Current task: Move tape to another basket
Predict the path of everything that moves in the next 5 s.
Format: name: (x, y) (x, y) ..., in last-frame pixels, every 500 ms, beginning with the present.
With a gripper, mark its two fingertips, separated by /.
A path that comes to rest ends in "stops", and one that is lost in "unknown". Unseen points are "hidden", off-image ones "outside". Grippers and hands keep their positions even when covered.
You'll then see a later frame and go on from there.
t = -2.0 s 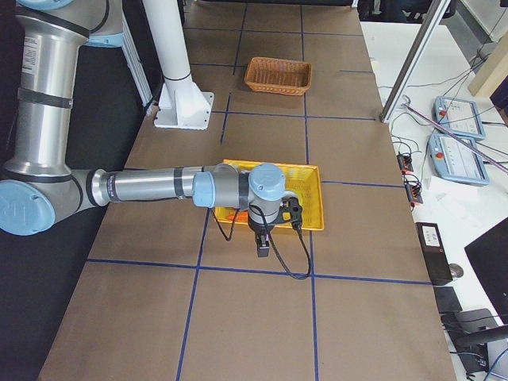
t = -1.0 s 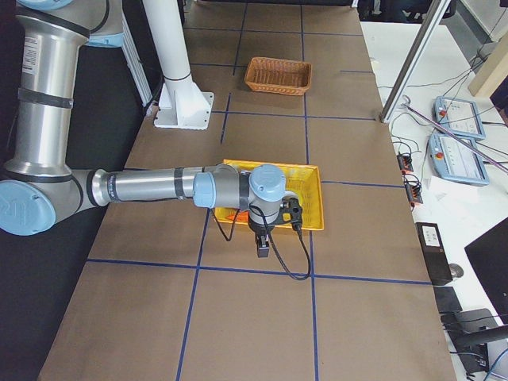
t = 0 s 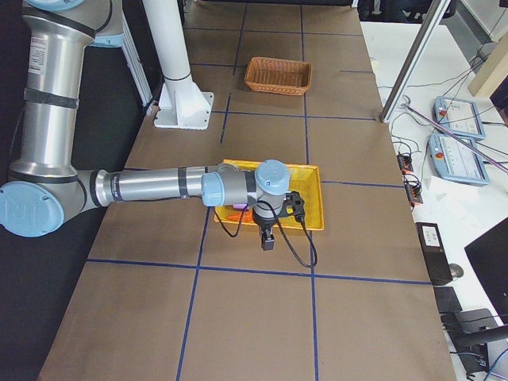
yellow tape roll: (290, 202) (290, 202) (290, 202) (291, 194) (293, 178) (295, 161) (294, 136) (288, 97) (279, 71) (270, 55) (265, 48)
robot's left gripper: outside outside outside outside outside outside (298, 19)/(294, 22) (289, 48)/(286, 48) (284, 54)/(282, 50) (277, 47)/(278, 32) (265, 34)/(268, 13)
robot's right gripper: (259, 221)/(264, 246) (279, 208)/(282, 231) (288, 198)/(290, 218) (287, 201)/(289, 219) (287, 207)/(288, 219) (290, 190)/(290, 194) (290, 132)/(289, 136) (279, 97)/(278, 101) (271, 74)/(270, 78) (268, 63)/(266, 67) (262, 56)/(260, 61)

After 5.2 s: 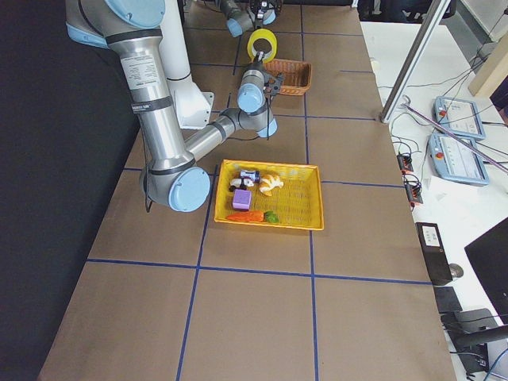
yellow tape roll: (263, 45) (256, 44) (251, 43) (251, 43) (252, 43) (258, 48) (264, 53) (270, 58) (275, 66) stops
robot's left gripper: (261, 33)/(265, 11) (260, 34)/(264, 11) (257, 36)/(262, 14) (256, 37)/(260, 17) (254, 39)/(258, 20) (252, 33)/(252, 33) (255, 30)/(255, 30) (273, 54)/(273, 54) (281, 70)/(281, 70) (279, 67)/(279, 67) (278, 72)/(278, 72)
robot's right gripper: (258, 55)/(257, 59) (252, 54)/(251, 58) (249, 52)/(247, 56) (249, 52)/(247, 56) (249, 52)/(248, 56) (251, 48)/(246, 62) (252, 51)/(246, 70) (272, 72)/(265, 92) (293, 104)/(287, 127) (299, 131)/(295, 155) (296, 147)/(294, 172)

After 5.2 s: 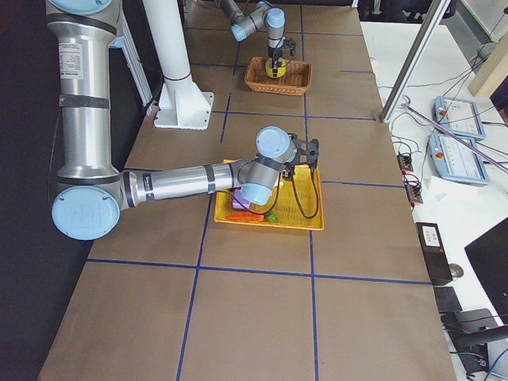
robot's left gripper: (277, 74)/(277, 74) (276, 77)/(276, 77) (277, 80)/(277, 80) (280, 75)/(279, 81) (292, 47)/(289, 55) (303, 13)/(298, 21) outside outside outside outside outside
robot's right gripper: (295, 149)/(293, 173) (294, 150)/(292, 175) (294, 150)/(292, 174) (294, 150)/(292, 174) (298, 158)/(296, 183) (299, 192)/(303, 218) (285, 222)/(291, 250) (269, 241)/(272, 269) (260, 234)/(262, 262) (256, 238)/(259, 266) (248, 242)/(250, 270)

